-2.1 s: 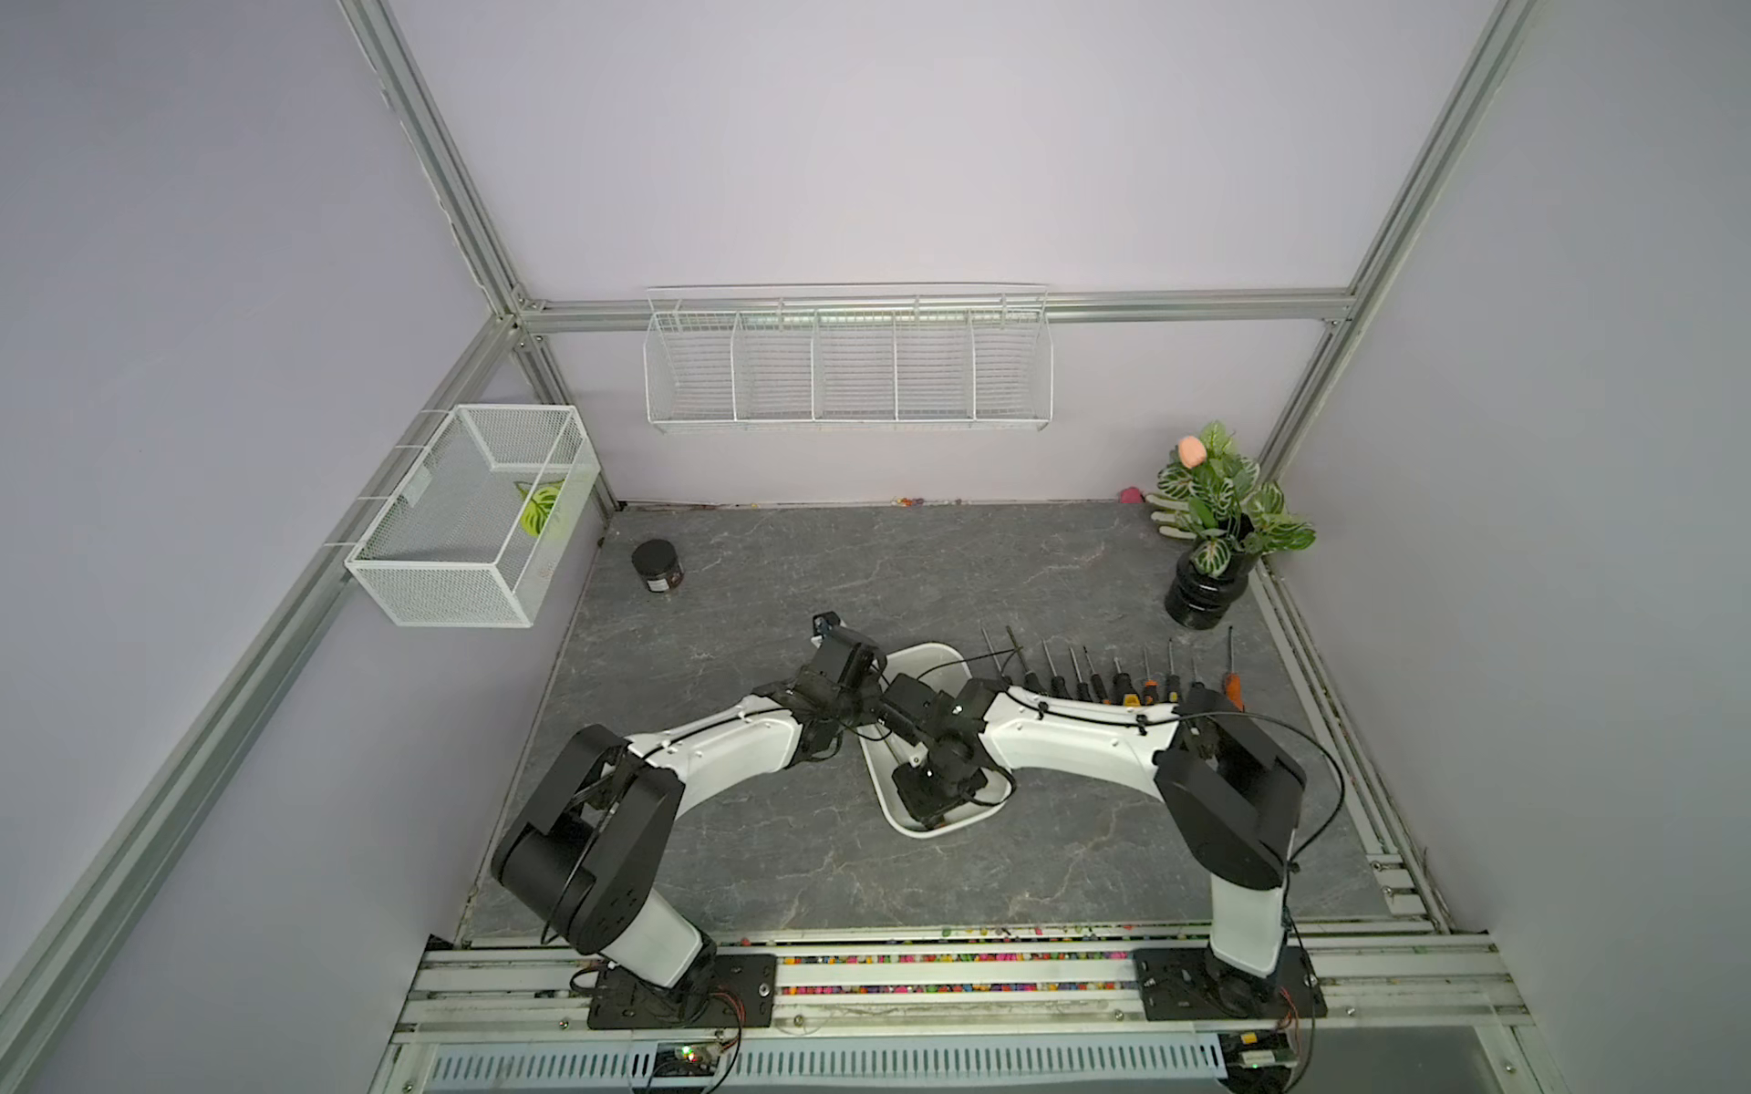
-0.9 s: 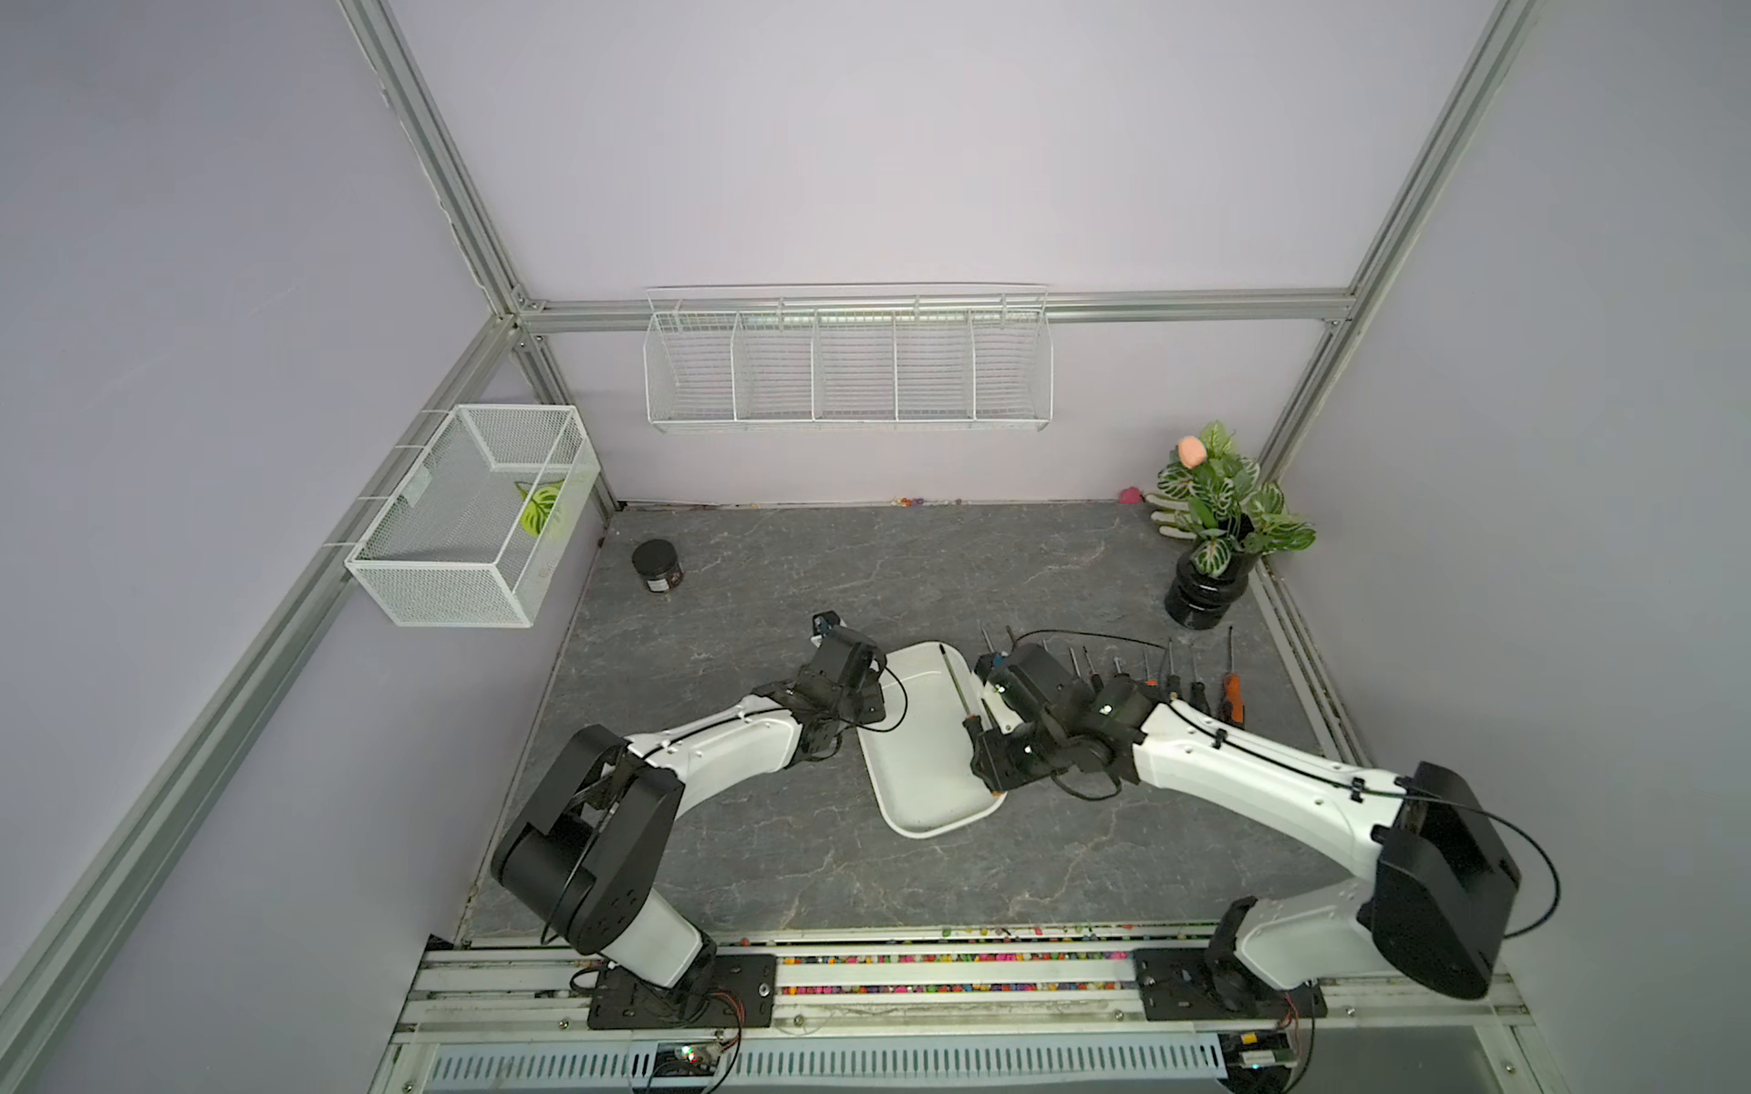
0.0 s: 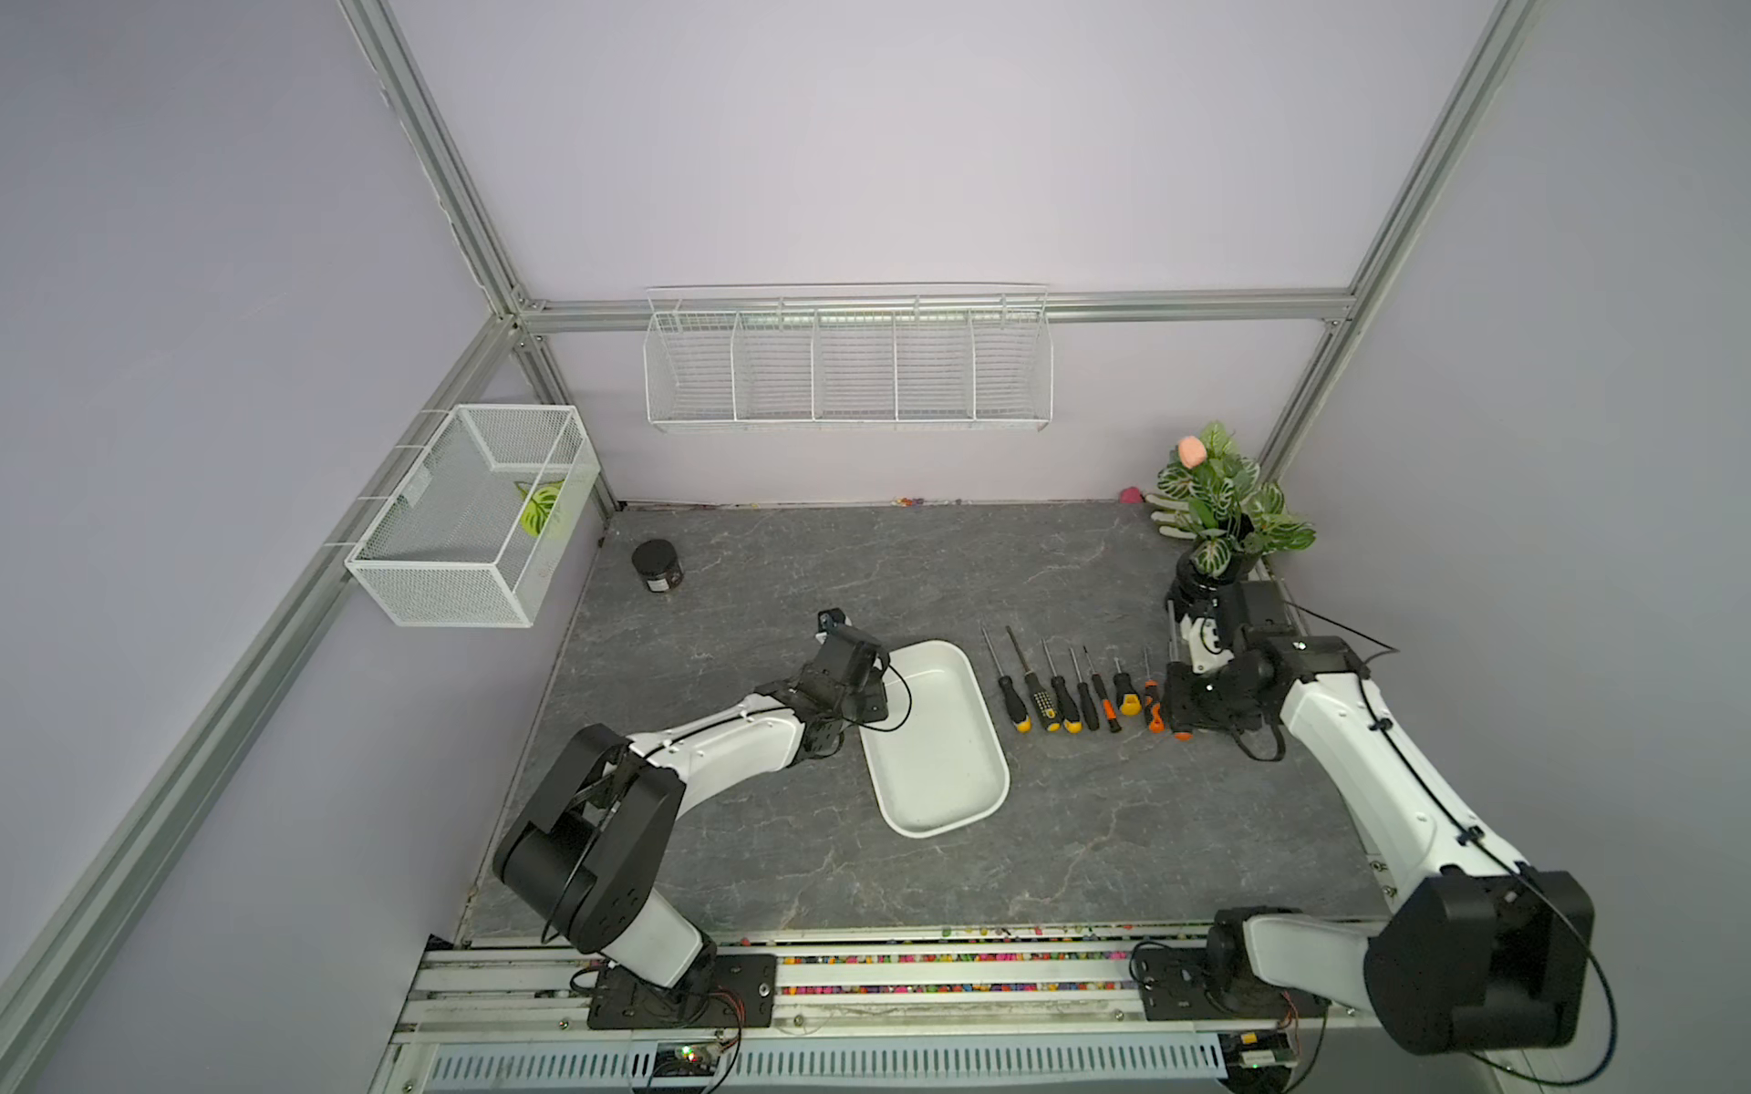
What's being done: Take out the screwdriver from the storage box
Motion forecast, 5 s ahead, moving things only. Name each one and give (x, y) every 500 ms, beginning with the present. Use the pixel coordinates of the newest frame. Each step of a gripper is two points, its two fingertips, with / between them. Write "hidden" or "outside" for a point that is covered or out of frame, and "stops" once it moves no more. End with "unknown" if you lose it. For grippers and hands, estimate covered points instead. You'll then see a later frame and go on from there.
white storage box: (933, 738) (936, 738) (938, 738) (938, 738) (938, 738) (938, 738) (938, 738) (938, 738) (938, 738) (928, 731) (903, 714)
black and orange screwdriver: (1176, 676) (1245, 686) (1277, 687) (1271, 690) stops
left gripper: (870, 719)/(859, 722) (873, 719)/(862, 722) (875, 717)/(865, 719) (875, 717)/(865, 719) (875, 717)/(865, 719) (875, 717)/(865, 719) (875, 717)/(865, 719) (875, 717)/(865, 719) (874, 717)/(863, 719) (865, 708)/(854, 711) (845, 686)/(835, 689)
right gripper: (1168, 706)/(1187, 706) (1237, 708)/(1253, 708) (1269, 700)/(1286, 700) (1263, 703)/(1279, 703) (1258, 705)/(1275, 705) (1254, 703)/(1273, 703) (1253, 703)/(1272, 703) (1248, 701)/(1272, 703) (1248, 685)/(1274, 689) (1226, 670)/(1255, 675) (1171, 665)/(1204, 667)

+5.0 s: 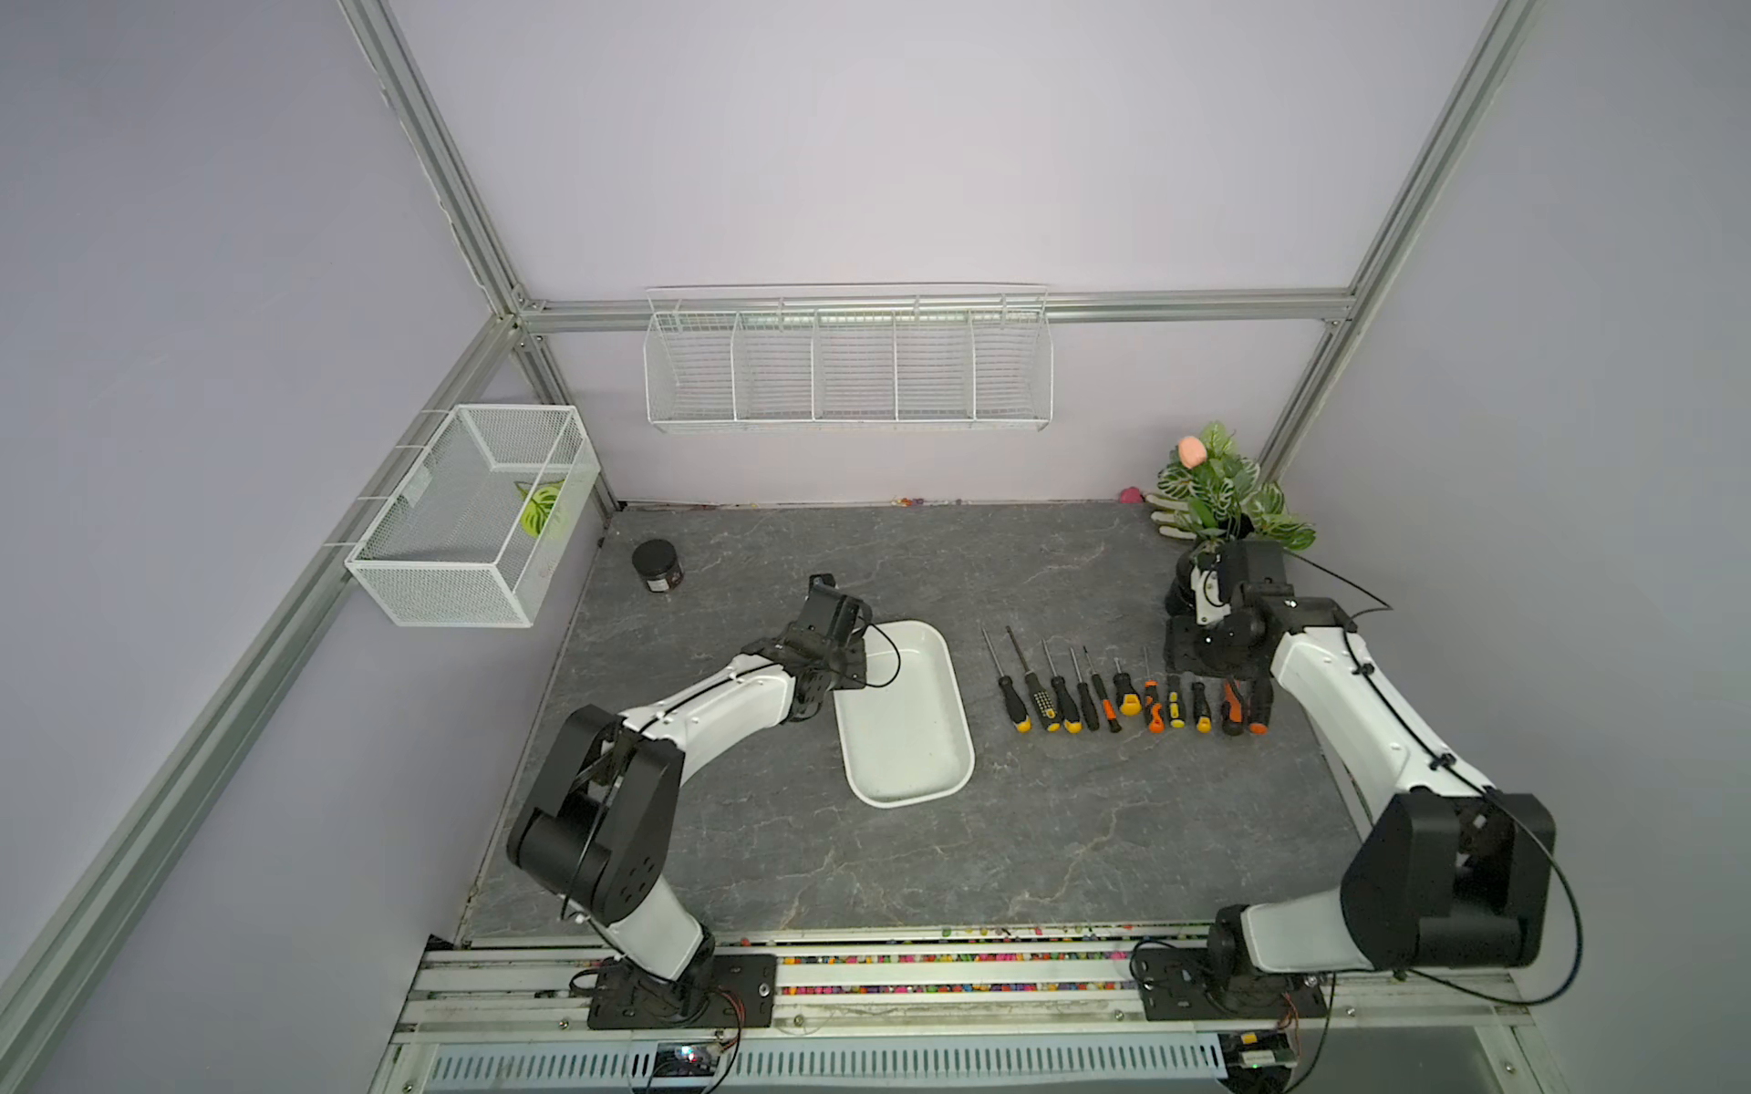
left gripper: (845, 686)/(835, 689) (865, 660)/(854, 663) (866, 662)/(853, 665) (860, 662)/(838, 665) (825, 661)/(786, 667) (733, 651)/(646, 694) (722, 655)/(643, 685) (725, 640)/(638, 667) stops
right gripper: (1171, 665)/(1204, 667) (1137, 691)/(1151, 660) (1128, 689)/(1137, 649) (1143, 701)/(1147, 655) (1132, 716)/(1136, 675) (1125, 713)/(1114, 666) (1130, 703)/(1122, 654) stops

